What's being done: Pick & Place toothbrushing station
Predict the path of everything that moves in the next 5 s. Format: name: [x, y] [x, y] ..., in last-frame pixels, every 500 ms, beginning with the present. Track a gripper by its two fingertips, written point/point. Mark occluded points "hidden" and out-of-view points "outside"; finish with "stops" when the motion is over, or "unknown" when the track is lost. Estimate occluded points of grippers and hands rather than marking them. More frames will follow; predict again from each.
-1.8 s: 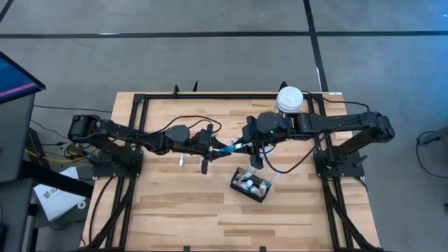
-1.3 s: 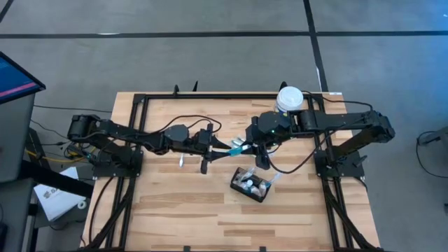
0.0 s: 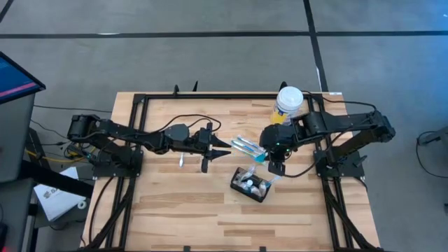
teal toothpaste tube: [263, 157] [262, 167] [258, 175] [256, 180] [256, 181] [255, 183] [255, 184] [255, 185] stops
robot's right gripper: [265, 158]/[266, 154] [264, 167]/[265, 163] [262, 175]/[263, 170] [261, 180]/[261, 176] [259, 180]/[259, 176] [258, 182]/[258, 178] [257, 183]/[257, 179] [257, 183]/[257, 179] [257, 183]/[257, 179] [257, 186]/[257, 182] [256, 187]/[256, 183]

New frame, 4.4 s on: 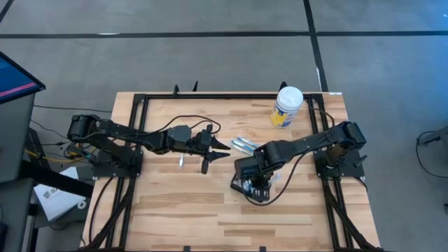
robot's right gripper: [257, 186]/[257, 182] [256, 187]/[256, 183] [255, 187]/[255, 183] [254, 188]/[254, 184] [254, 189]/[254, 183] [254, 189]/[254, 184] [254, 188]/[254, 183] [256, 186]/[256, 181] [260, 172]/[260, 167] [271, 157]/[272, 152] [275, 151]/[277, 146]

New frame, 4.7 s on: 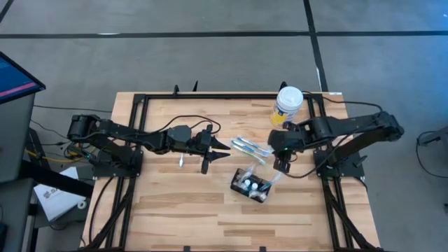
robot's right gripper: [273, 153]/[274, 148] [275, 149]/[277, 145] [272, 149]/[273, 146] [274, 150]/[276, 146] [276, 149]/[278, 146] [273, 151]/[275, 148] [272, 154]/[274, 150] [274, 158]/[276, 154] stops

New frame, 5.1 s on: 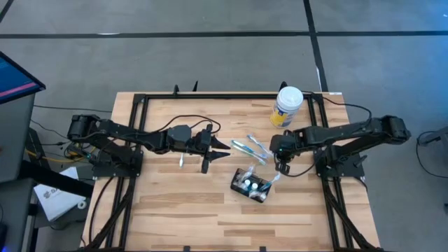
blue wrapped toothbrush: [260, 146] [256, 144] [253, 137] [250, 138] [248, 141] [245, 143] [239, 143] [237, 144] [237, 145] [237, 144] [234, 137]
robot's left gripper: [230, 149]/[230, 154] [230, 147]/[230, 152] [230, 147]/[230, 152] [230, 143]/[230, 148] [233, 143]/[234, 150] [234, 140]/[234, 150] [235, 144]/[234, 154] [235, 149]/[234, 156] [235, 152]/[234, 153] [235, 151]/[235, 151] [235, 144]/[235, 144]
robot's right gripper: [277, 156]/[277, 156] [271, 141]/[271, 141] [266, 130]/[266, 130] [263, 130]/[263, 130] [261, 132]/[261, 132] [257, 135]/[257, 135] [247, 136]/[247, 136] [243, 133]/[243, 133] [243, 134]/[243, 134] [242, 132]/[242, 130] [251, 128]/[252, 120]

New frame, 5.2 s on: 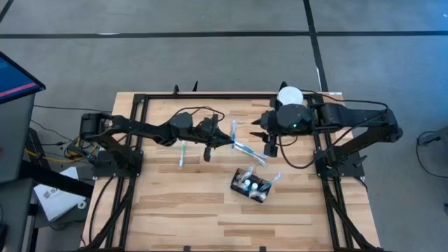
blue wrapped toothbrush: [233, 134] [230, 128] [229, 128] [229, 128] [232, 126] [241, 122] [249, 118] [262, 130] [270, 149] [271, 160] [270, 166]
robot's right gripper: [251, 132]/[252, 124] [237, 131]/[238, 125] [230, 128]/[231, 121] [225, 128]/[226, 121] [227, 127]/[227, 126] [228, 129]/[228, 129] [242, 117]/[242, 116] [263, 125]/[263, 125] [268, 147]/[268, 147] [269, 161]/[269, 161] [270, 168]/[270, 168]

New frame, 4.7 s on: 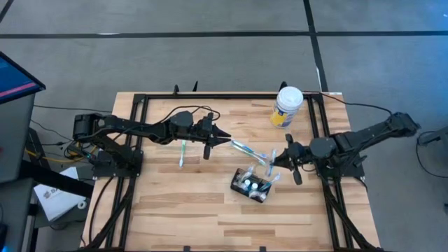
blue wrapped toothbrush: [272, 163] [269, 168] [267, 173] [265, 178] [267, 179] [265, 183] [264, 183] [264, 183] stops
robot's right gripper: [270, 163]/[270, 163] [268, 171]/[268, 171] [265, 174]/[265, 174] [263, 179]/[263, 179] [265, 181]/[265, 180] [265, 183]/[264, 180] [265, 183]/[265, 180] [264, 183]/[263, 175] [267, 178]/[266, 169] [270, 176]/[269, 169] [271, 175]/[270, 169]

